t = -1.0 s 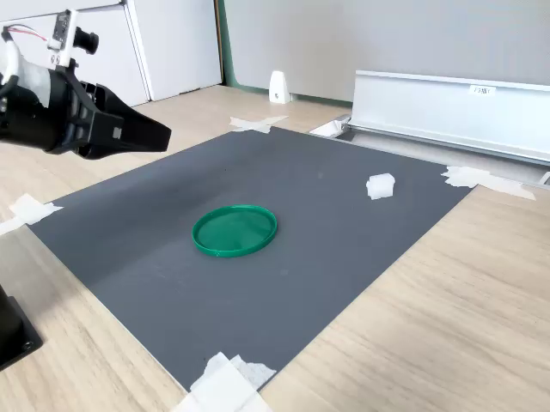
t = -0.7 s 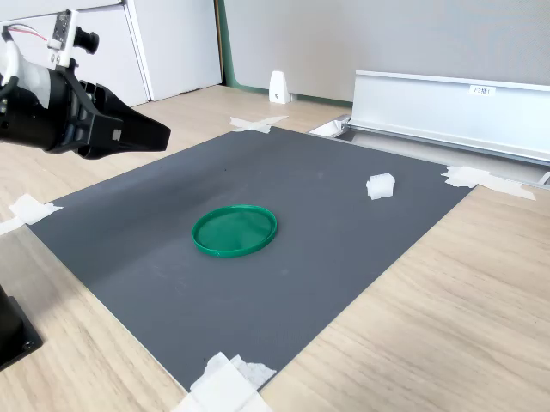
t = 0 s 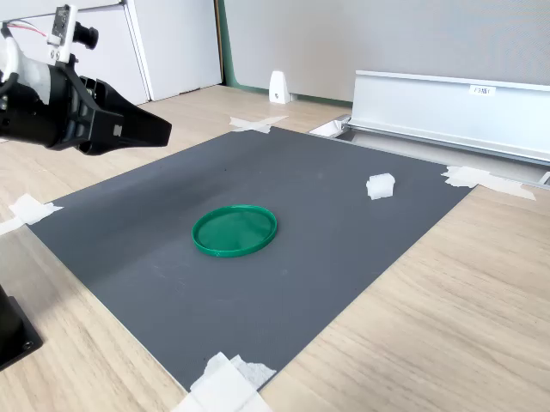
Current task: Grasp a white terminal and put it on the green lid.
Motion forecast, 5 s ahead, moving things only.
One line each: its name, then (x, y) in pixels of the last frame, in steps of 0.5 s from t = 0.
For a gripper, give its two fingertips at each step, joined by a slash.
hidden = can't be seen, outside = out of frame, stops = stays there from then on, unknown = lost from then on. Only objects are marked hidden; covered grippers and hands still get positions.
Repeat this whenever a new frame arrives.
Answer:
white terminal block: (381, 186) (381, 186) (381, 186) (381, 186) (381, 186) (381, 186) (381, 186) (381, 186) (381, 186) (329, 177) (277, 167)
gripper: (160, 132)/(160, 132) (160, 132)/(160, 132) (160, 106)/(160, 106) (181, 91)/(181, 91) (224, 101)/(239, 101) (261, 95)/(325, 102) (336, 130)/(403, 142) (352, 164)/(416, 178) (352, 175)/(413, 189) (369, 184)/(391, 189) (335, 142)/(358, 145)

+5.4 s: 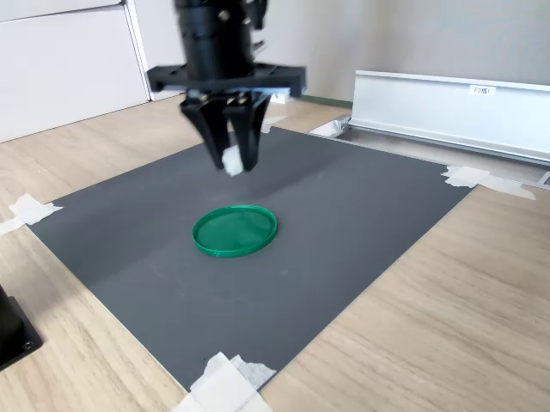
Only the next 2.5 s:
white terminal block: (235, 160) (224, 200) (227, 214) stops
gripper: (234, 151)/(256, 154) (216, 197)/(238, 200) (216, 213)/(237, 217) (209, 209)/(256, 216) (196, 150)/(229, 154) (193, 18)/(193, 18)

